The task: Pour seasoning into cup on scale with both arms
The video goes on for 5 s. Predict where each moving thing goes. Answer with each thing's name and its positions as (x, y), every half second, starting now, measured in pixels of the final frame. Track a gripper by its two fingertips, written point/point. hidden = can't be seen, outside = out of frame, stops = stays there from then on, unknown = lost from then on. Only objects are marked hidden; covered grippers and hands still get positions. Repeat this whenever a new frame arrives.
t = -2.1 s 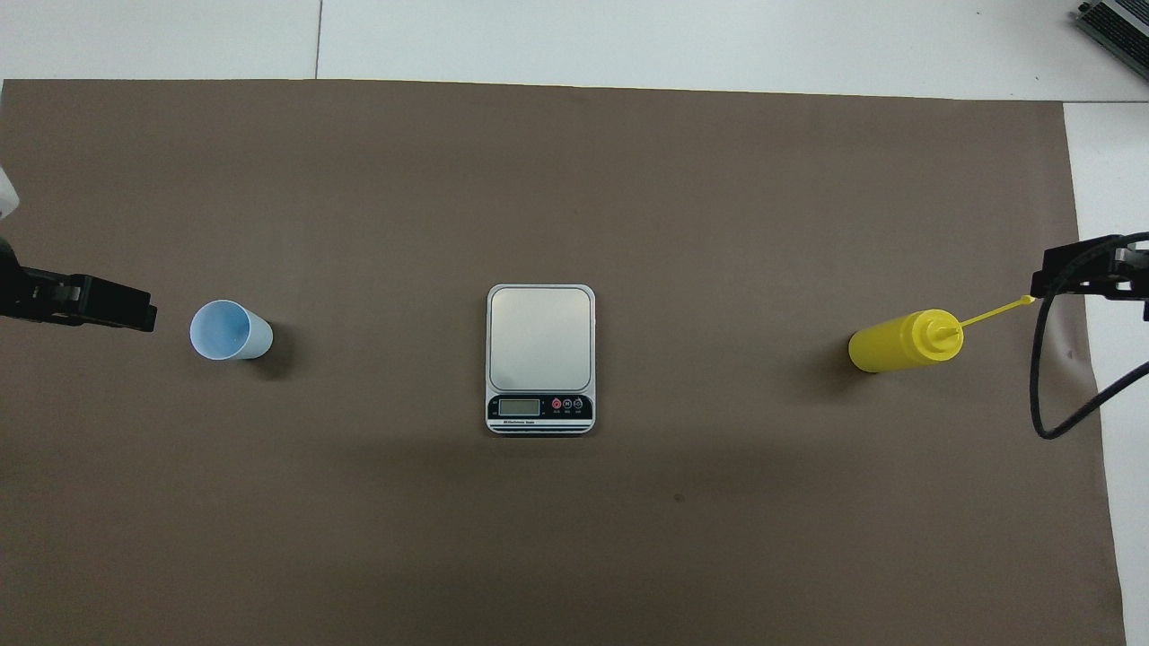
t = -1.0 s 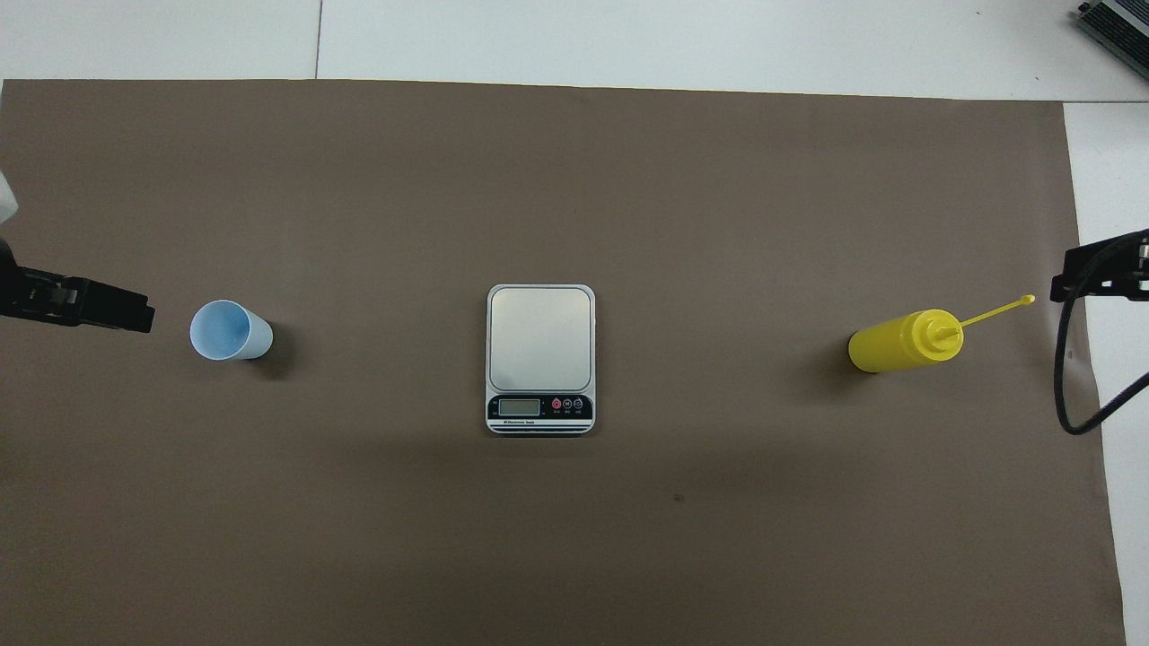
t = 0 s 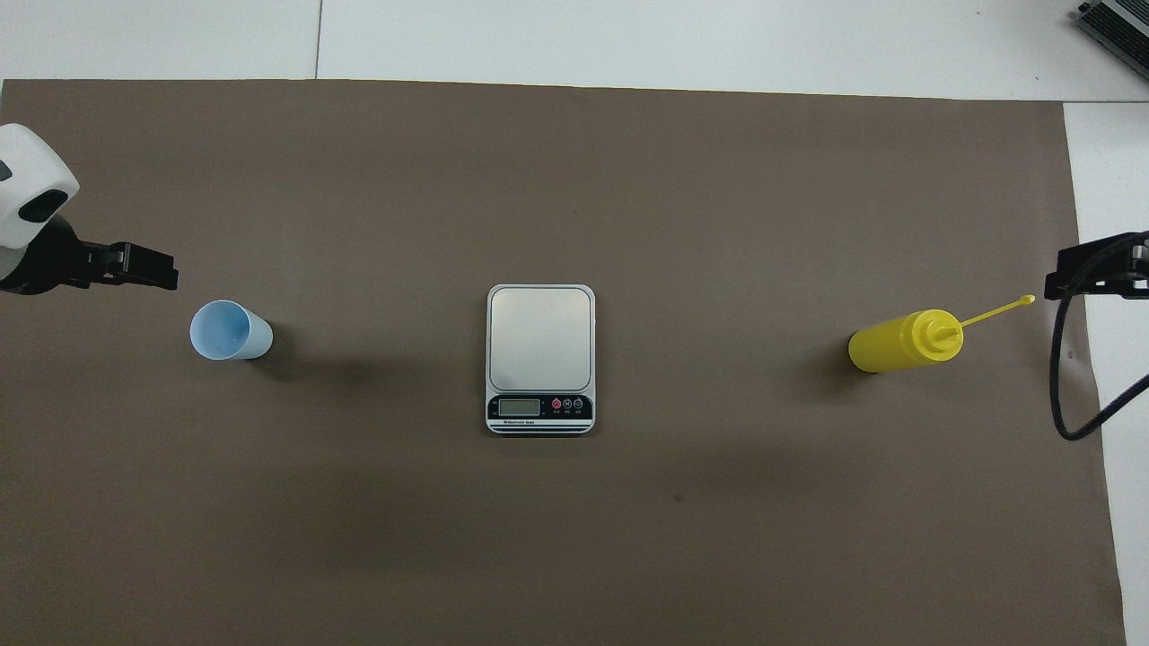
light blue cup: (232, 330) (232, 330) (232, 330) (232, 330) (233, 330) (235, 323) (261, 277) (438, 294) (488, 310) (546, 328) (546, 335)
robot's left gripper: (163, 275)/(78, 275) (189, 307)/(115, 315) (208, 320)/(139, 336) (219, 323)/(153, 343) (214, 331)/(190, 338) (187, 313)/(185, 313) (263, 275)/(261, 275) (420, 301)/(418, 302) (510, 328)/(508, 328) (520, 343)/(518, 343) (515, 346)/(513, 347)
robot's right gripper: outside/(1056, 288) outside/(1055, 271) outside/(1053, 273) outside/(1057, 264) outside/(1049, 273) outside/(1044, 304) (1147, 326)/(1040, 307) stops

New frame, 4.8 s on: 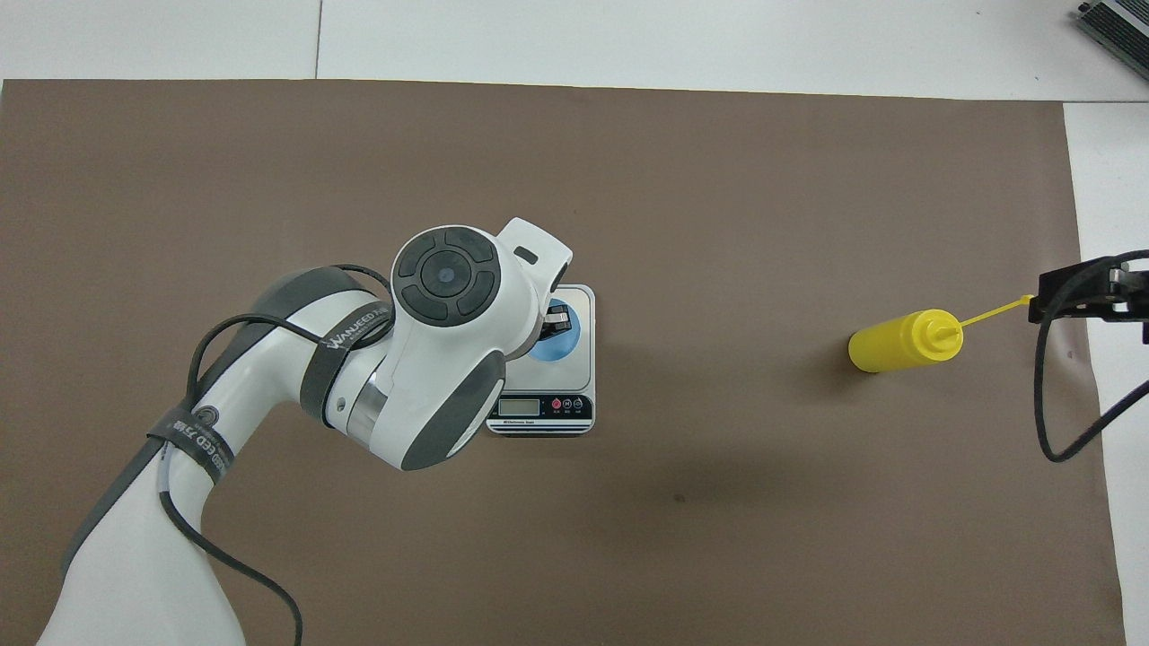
robot's left gripper: (517, 343)/(515, 343) (516, 346)/(512, 347) (523, 310)/(465, 324) (403, 264)/(323, 272) (243, 274)/(150, 268) (146, 289)/(39, 279) (154, 300)/(47, 289) (146, 300)/(38, 288) (149, 301)/(40, 289) (141, 310)/(35, 301) (140, 309)/(36, 303)
robot's right gripper: (1147, 331)/(1040, 311) (1147, 331)/(1039, 311) (1147, 331)/(1039, 313) (1141, 337)/(1033, 324) (1130, 335)/(1032, 337) (1131, 335)/(1057, 368) (1103, 339)/(1052, 391) (1059, 346)/(1018, 404) (1030, 353)/(995, 413) (1001, 347)/(970, 407) (966, 347)/(937, 405)

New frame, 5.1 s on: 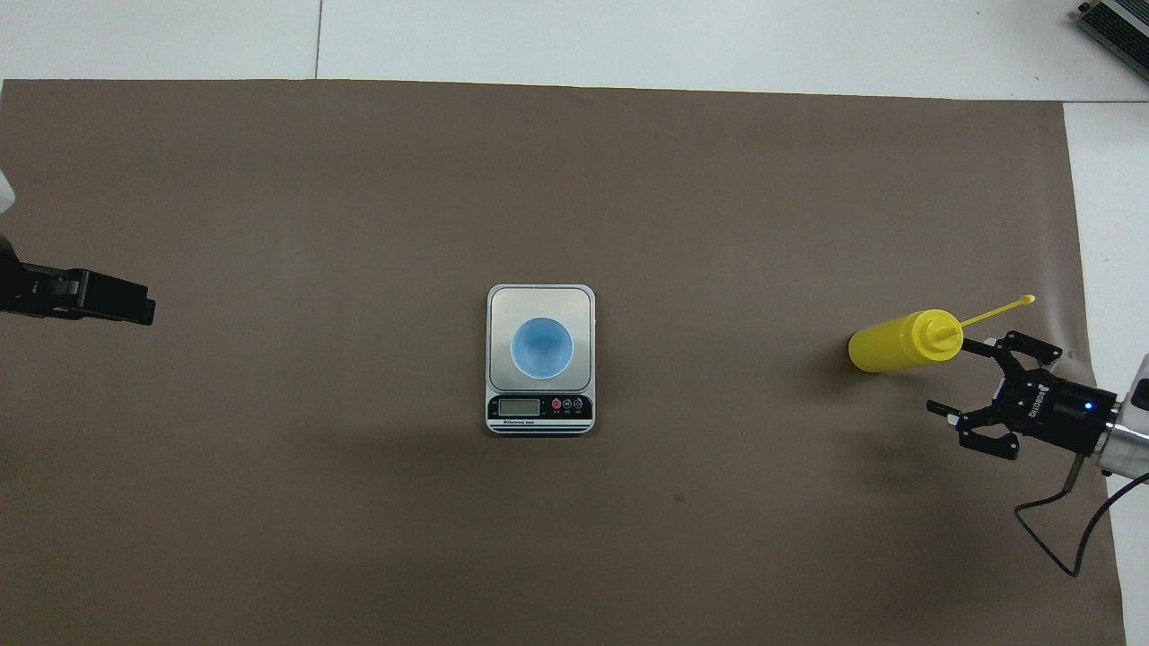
yellow squeeze bottle: (905, 341) (905, 341) (903, 338) (903, 337) (901, 335) (895, 327) (887, 311) (840, 257) (809, 256) (679, 280) (638, 298)
robot's right gripper: (960, 345)/(931, 402) (918, 343)/(892, 397) (912, 331)/(885, 384) (904, 310)/(874, 362) (897, 309)/(869, 359) (877, 308)/(861, 336) (855, 274)/(837, 302) (820, 243)/(800, 271) (758, 230)/(737, 262) (681, 261)/(667, 294) (647, 280)/(639, 313)

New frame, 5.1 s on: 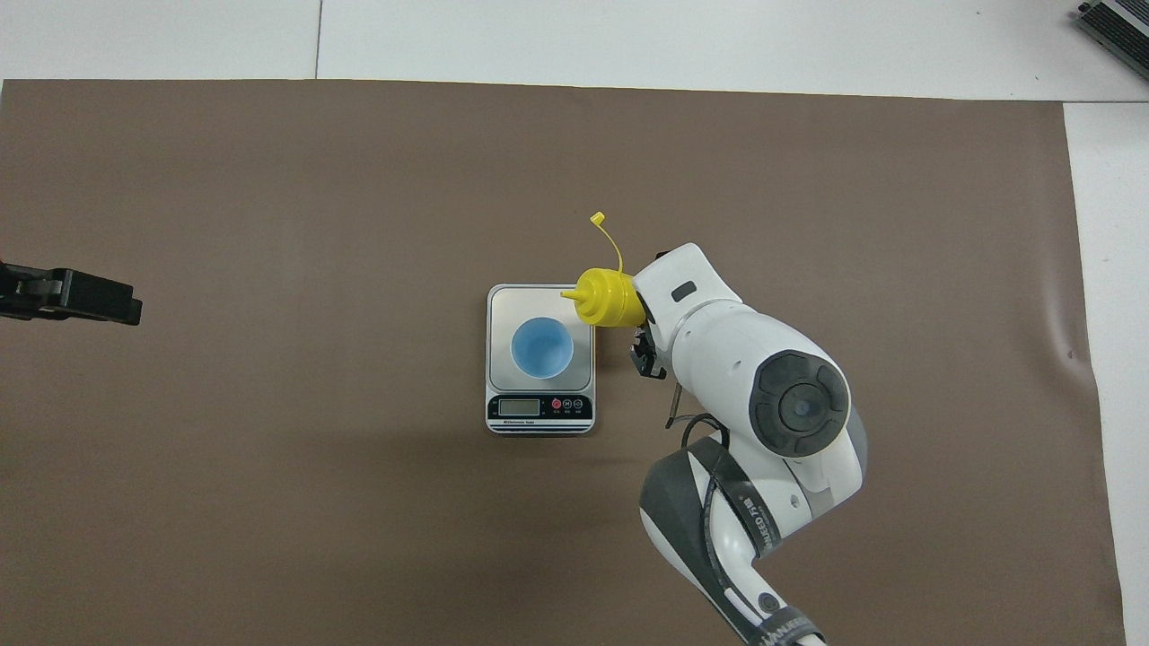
yellow squeeze bottle: (632, 301) (641, 298) (648, 293) (659, 285) (654, 276) (627, 299) (627, 298) (628, 298) (636, 294) (656, 282) (662, 301)
robot's right gripper: (645, 280)/(639, 314) (647, 274)/(650, 307) (662, 255)/(675, 286) (654, 261)/(672, 291) (650, 245)/(671, 276) (624, 272)/(644, 301) (624, 268)/(644, 295) (624, 268)/(644, 295) (631, 266)/(649, 294) (672, 258)/(677, 292) (697, 279)/(691, 316)

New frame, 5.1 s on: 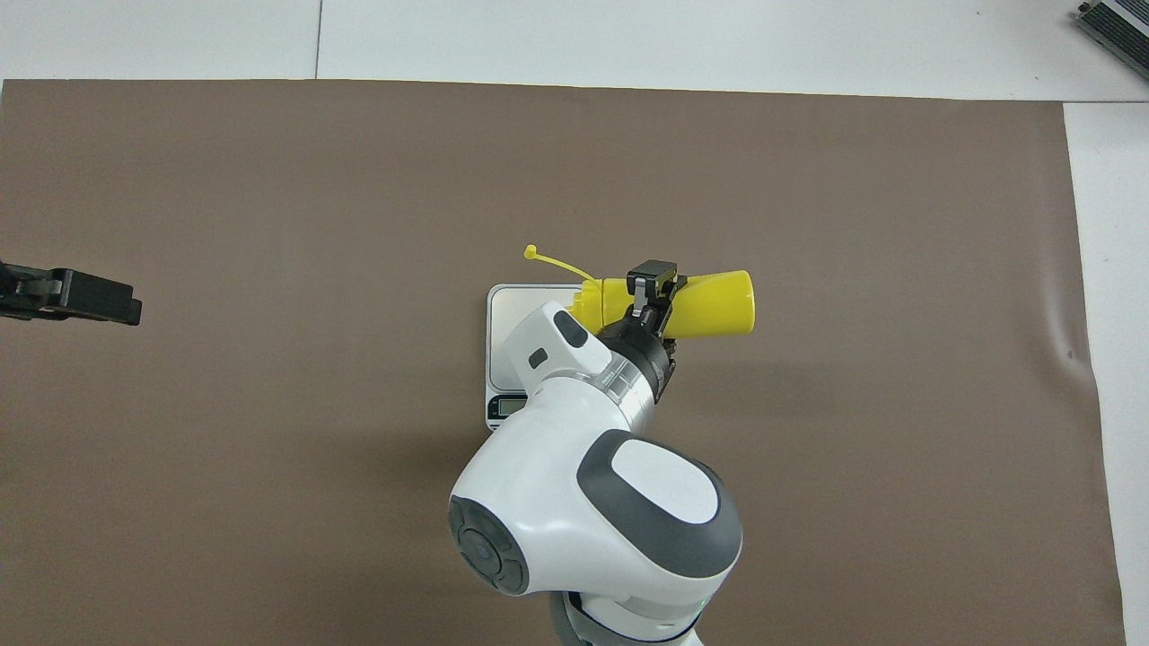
yellow squeeze bottle: (663, 305) (747, 311) (821, 297) (896, 276) (952, 273) (953, 283) (923, 290) (900, 296) (877, 307) stops
robot's right gripper: (702, 282)/(694, 319) (769, 292)/(745, 327) (822, 290)/(792, 321) (907, 269)/(879, 299) (963, 272)/(939, 302) (927, 270)/(906, 297) (900, 271)/(879, 298) (863, 286)/(843, 310) (870, 284)/(841, 319) (889, 275)/(847, 324) (915, 283)/(874, 336)

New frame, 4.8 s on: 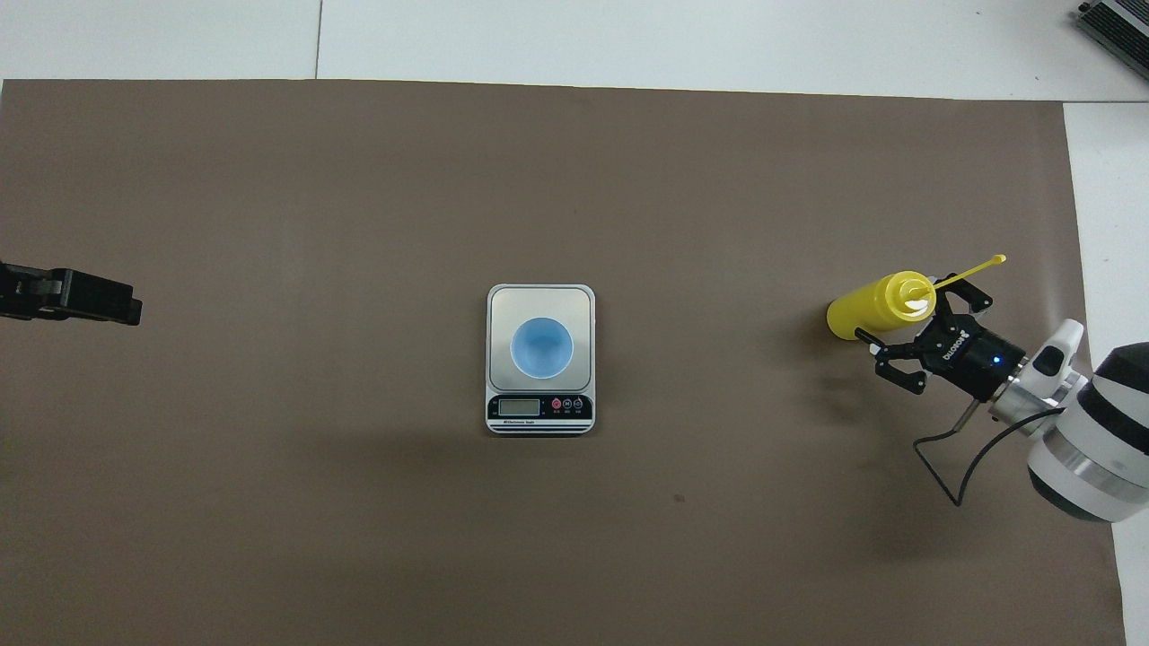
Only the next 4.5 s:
robot's right gripper: (897, 276)/(855, 327) (934, 291)/(894, 346) (977, 300)/(941, 359) (1023, 286)/(985, 347) (1046, 268)/(997, 327) (1038, 259)/(967, 307) (1039, 263)/(947, 292) (1068, 265)/(965, 283) (1113, 292)/(1001, 295) (1124, 304)/(1013, 303)

